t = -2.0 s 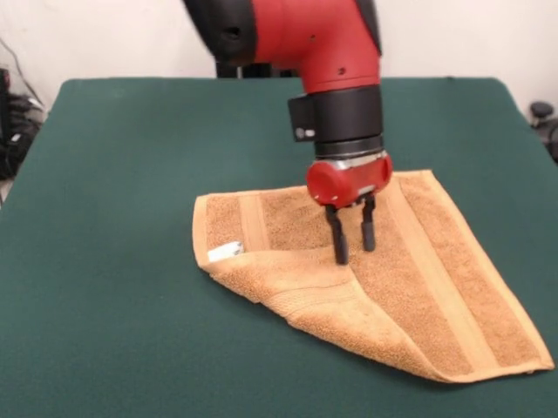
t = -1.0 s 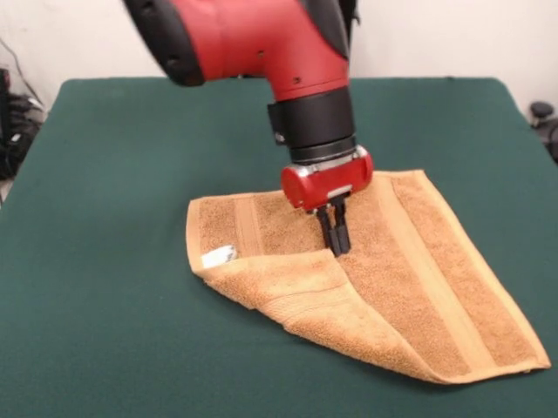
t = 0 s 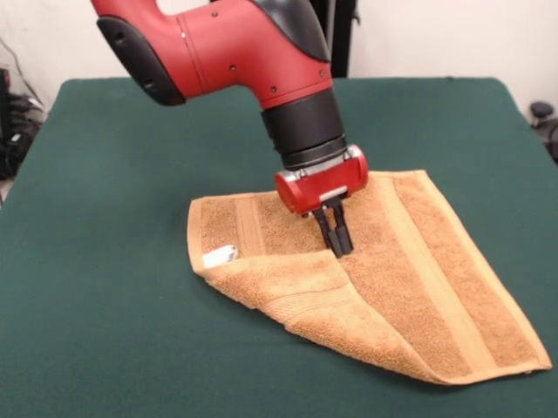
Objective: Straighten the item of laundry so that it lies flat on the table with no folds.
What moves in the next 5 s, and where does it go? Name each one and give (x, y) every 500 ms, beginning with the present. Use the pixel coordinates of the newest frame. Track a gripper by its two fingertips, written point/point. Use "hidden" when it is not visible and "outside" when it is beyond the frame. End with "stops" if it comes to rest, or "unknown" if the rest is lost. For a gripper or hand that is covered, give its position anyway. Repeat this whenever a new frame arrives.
gripper: (346, 253)/(346, 253) (349, 254)/(349, 254) (349, 256)/(349, 256) (350, 256)/(350, 256) (351, 253)/(351, 253) (350, 250)/(350, 250) (349, 252)/(349, 252) (350, 253)/(350, 253) (349, 252)/(349, 252) (339, 250)/(339, 250) (318, 252)/(318, 252)

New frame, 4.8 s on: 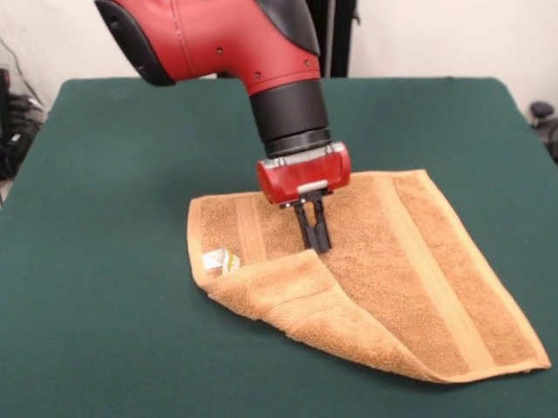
gripper: (324, 251)/(324, 251) (309, 251)/(309, 251) (299, 250)/(299, 250) (298, 248)/(298, 248) (300, 249)/(300, 249) (302, 257)/(302, 257) (312, 260)/(312, 260) (317, 261)/(317, 261) (322, 265)/(322, 265) (315, 268)/(315, 268) (294, 275)/(294, 275)

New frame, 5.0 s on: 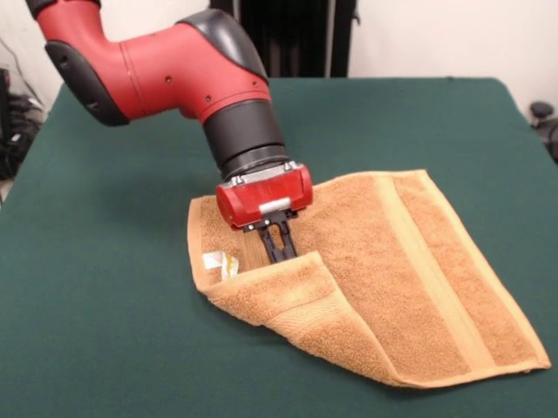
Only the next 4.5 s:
orange towel: (364, 275) (363, 276) (363, 276) (363, 276) (361, 278) (359, 280) (355, 284) (351, 288) stops
gripper: (295, 274)/(295, 274) (299, 276)/(299, 276) (310, 278)/(310, 278) (326, 297)/(326, 297) (336, 312)/(336, 312) (333, 318)/(333, 318) (311, 317)/(311, 317) (277, 316)/(277, 316) (286, 244)/(286, 244) (297, 177)/(297, 177)

